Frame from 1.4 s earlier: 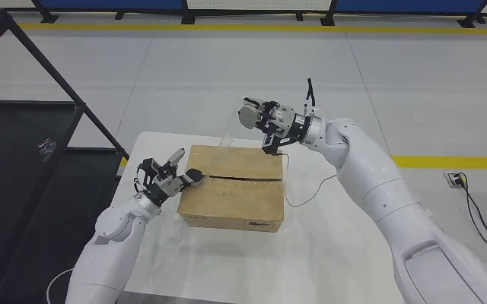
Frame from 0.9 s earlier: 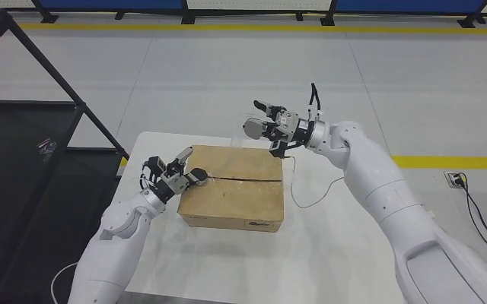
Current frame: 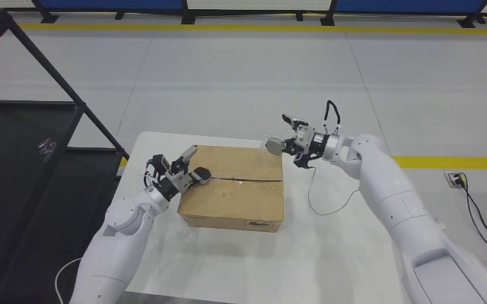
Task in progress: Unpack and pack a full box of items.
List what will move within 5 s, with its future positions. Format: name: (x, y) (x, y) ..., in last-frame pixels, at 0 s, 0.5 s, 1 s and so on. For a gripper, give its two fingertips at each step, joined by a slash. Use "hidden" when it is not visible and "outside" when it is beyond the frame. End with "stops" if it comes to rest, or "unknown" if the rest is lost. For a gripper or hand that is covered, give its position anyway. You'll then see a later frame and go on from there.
robot's left gripper: (208, 174)/(194, 145) (215, 170)/(204, 141) (222, 170)/(213, 141) (226, 171)/(218, 142) (227, 171)/(220, 142) (227, 170)/(219, 141) (224, 167)/(212, 138) (228, 174)/(221, 145) (228, 173)/(222, 144) (229, 173)/(223, 144) (229, 166)/(219, 137)
robot's right gripper: (285, 114)/(266, 147) (290, 115)/(271, 149) (286, 124)/(271, 164) (292, 130)/(275, 171) (298, 132)/(279, 172) (301, 131)/(279, 167) (301, 128)/(279, 161) (303, 127)/(280, 158) (306, 129)/(285, 158) (317, 125)/(295, 155) (295, 129)/(283, 167)

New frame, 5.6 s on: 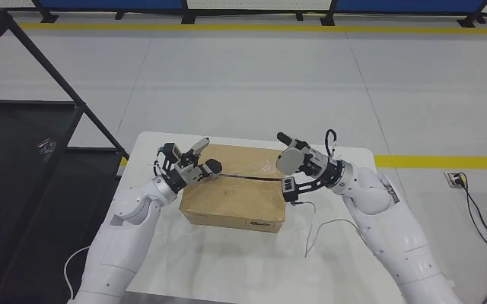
robot's left gripper: (220, 166)/(206, 138) (218, 168)/(205, 140) (218, 168)/(204, 140) (213, 167)/(195, 140) (207, 169)/(187, 143) (206, 171)/(185, 145) (204, 172)/(184, 147) (205, 173)/(184, 147) (200, 172)/(177, 147) (193, 173)/(167, 149) (191, 174)/(166, 149)
robot's right gripper: (279, 134)/(281, 160) (297, 116)/(288, 144) (307, 122)/(265, 164) (284, 126)/(256, 171) (275, 127)/(268, 167) (252, 131)/(264, 162) (247, 139)/(262, 174) (250, 151)/(271, 179) (241, 150)/(262, 177) (224, 149)/(242, 176) (213, 147)/(227, 177)

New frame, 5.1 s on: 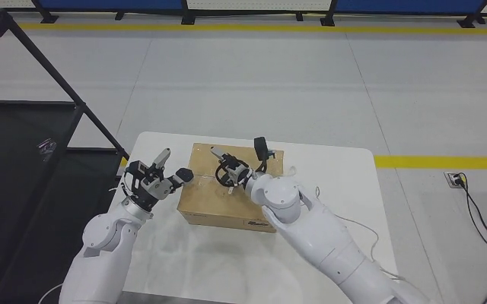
robot's left gripper: (191, 174)/(166, 149) (197, 172)/(173, 146) (200, 171)/(178, 145) (200, 169)/(178, 143) (198, 169)/(175, 143) (179, 165)/(151, 140) (161, 156)/(126, 133) (177, 163)/(152, 140) (191, 172)/(180, 148) (180, 176)/(166, 151) (153, 164)/(124, 142)
robot's right gripper: (212, 146)/(227, 176) (239, 151)/(255, 181) (276, 147)/(281, 181) (300, 146)/(294, 181) (302, 145)/(293, 178) (290, 149)/(282, 181) (330, 146)/(308, 176) (330, 146)/(308, 176) (332, 150)/(310, 180) (335, 151)/(311, 179) (342, 153)/(317, 181)

